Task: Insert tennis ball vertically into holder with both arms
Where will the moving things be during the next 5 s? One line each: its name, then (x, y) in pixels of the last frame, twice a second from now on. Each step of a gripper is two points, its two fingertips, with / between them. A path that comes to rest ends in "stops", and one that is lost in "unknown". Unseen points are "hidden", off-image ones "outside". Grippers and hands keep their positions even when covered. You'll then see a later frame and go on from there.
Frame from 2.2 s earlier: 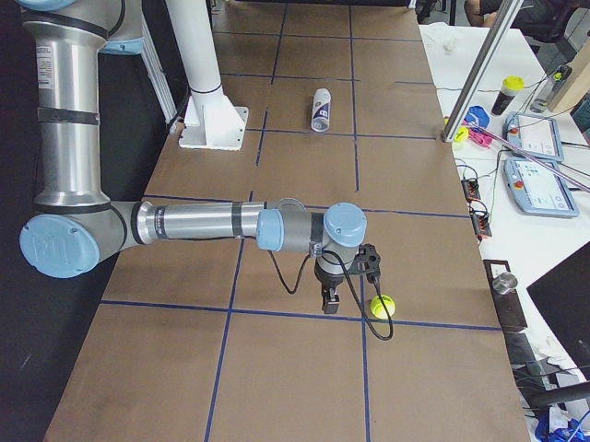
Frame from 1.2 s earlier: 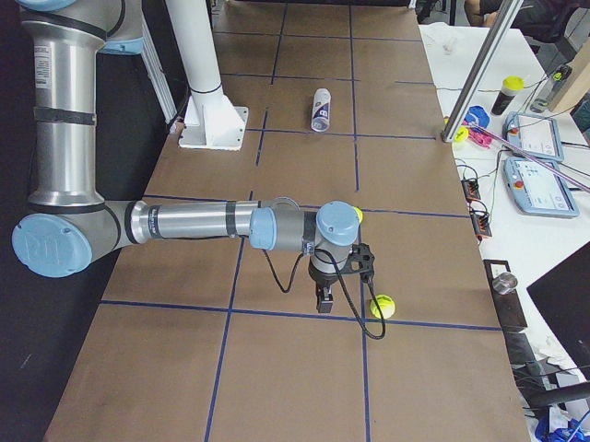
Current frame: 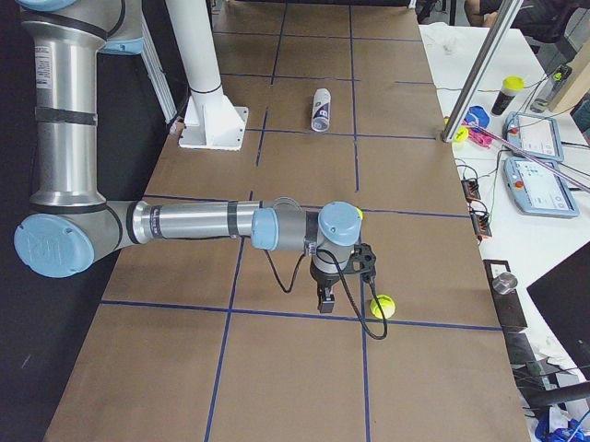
robot's left gripper: outside/(329, 2) (337, 5)/(330, 12) (345, 27)/(333, 32) (342, 59)/(325, 62) (332, 90)/(312, 93) (333, 105)/(313, 107) (329, 113)/(309, 114) (329, 116)/(309, 117) (332, 122)/(312, 123) (331, 123)/(313, 124) (330, 119)/(317, 120)

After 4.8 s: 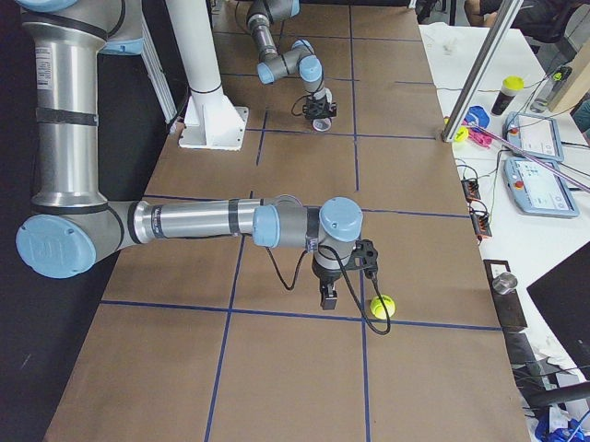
yellow tennis ball: hidden hidden hidden (352, 216) (352, 216) (352, 216) (352, 216) (352, 216) (352, 216) (352, 216) (347, 185)
robot's left gripper: (329, 123)/(316, 123) (333, 110)/(319, 114) (343, 95)/(329, 103) (343, 94)/(331, 101) (340, 98)/(329, 105) (339, 99)/(327, 106) stops
robot's right gripper: (321, 272)/(325, 303) (321, 271)/(325, 302) (327, 256)/(331, 287) (331, 220)/(334, 251) (344, 195)/(350, 223) (359, 188)/(365, 211) (368, 193)/(373, 214) (357, 200)/(362, 220) (349, 206)/(354, 225) (348, 207)/(354, 226) (352, 193)/(357, 206)

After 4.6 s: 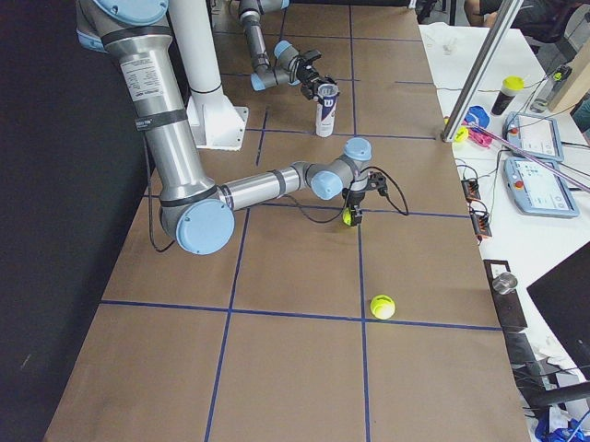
yellow tennis ball: (352, 216) (346, 174) (340, 132) (333, 90) (332, 83) (331, 80) hidden hidden hidden hidden hidden
robot's right gripper: (349, 208)/(354, 225) (352, 181)/(357, 194) (343, 120)/(345, 135) (331, 81)/(331, 97) (326, 71)/(325, 86) (328, 72)/(326, 87) (329, 74)/(328, 89) (329, 72)/(327, 91) (329, 70)/(328, 90) (345, 92)/(344, 113) (359, 149)/(362, 171)

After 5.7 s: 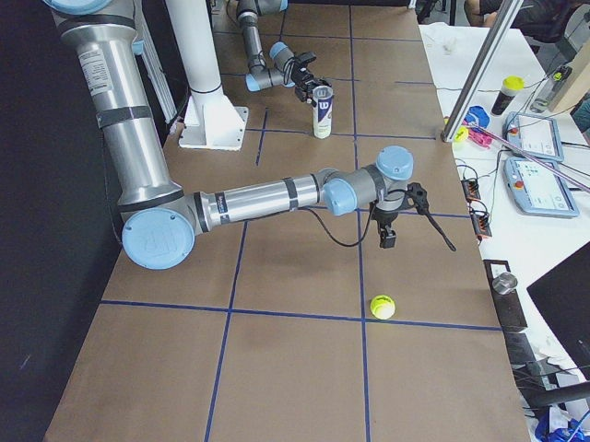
yellow tennis ball: (383, 307) (383, 307) (383, 307) (383, 307) (383, 307) (384, 307) (375, 241) (364, 166) (351, 119) (338, 84) (332, 83)
robot's right gripper: (375, 222)/(383, 247) (379, 270)/(388, 296) (378, 288)/(388, 313) (374, 288)/(385, 312) (375, 294)/(387, 316) (379, 299)/(387, 314) (387, 257)/(395, 272) (364, 160)/(367, 175) (346, 98)/(344, 113) (337, 77)/(335, 91) (330, 75)/(328, 89)

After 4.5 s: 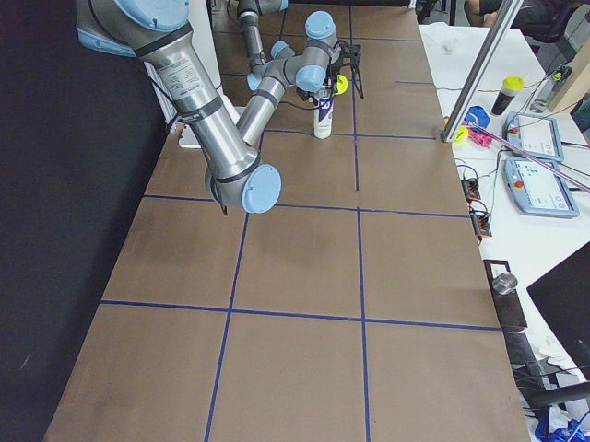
yellow tennis ball: (338, 84) (333, 83) (328, 82) (324, 82) hidden hidden hidden hidden hidden hidden hidden
robot's left gripper: (334, 99)/(319, 107) (336, 98)/(320, 106) (336, 98)/(320, 106) (336, 98)/(320, 106) (335, 98)/(319, 106) (335, 97)/(319, 105) (337, 84)/(320, 91) (352, 63)/(336, 70) (370, 59)/(359, 69) (382, 50)/(375, 60) (379, 29)/(374, 38)
robot's right gripper: (337, 77)/(336, 92) (330, 75)/(328, 89) (324, 76)/(322, 90) (323, 74)/(321, 90) (324, 73)/(321, 92) (327, 71)/(324, 92) (348, 86)/(345, 109) (364, 119)/(360, 144) (368, 146)/(365, 172) (372, 179)/(371, 205) (376, 220)/(379, 248)

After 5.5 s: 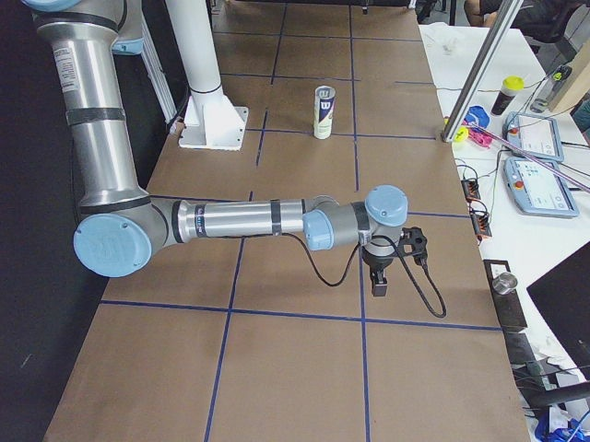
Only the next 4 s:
robot's left gripper: (368, 5)/(364, 14) outside outside/(333, 2) outside/(330, 3) outside/(330, 1) outside outside outside outside
robot's right gripper: (371, 262)/(375, 292) (353, 279)/(356, 312) (342, 282)/(347, 315) (341, 283)/(346, 315) (340, 278)/(346, 310) (335, 268)/(341, 299) (331, 278)/(337, 309) (322, 279)/(326, 311) (318, 279)/(322, 311)

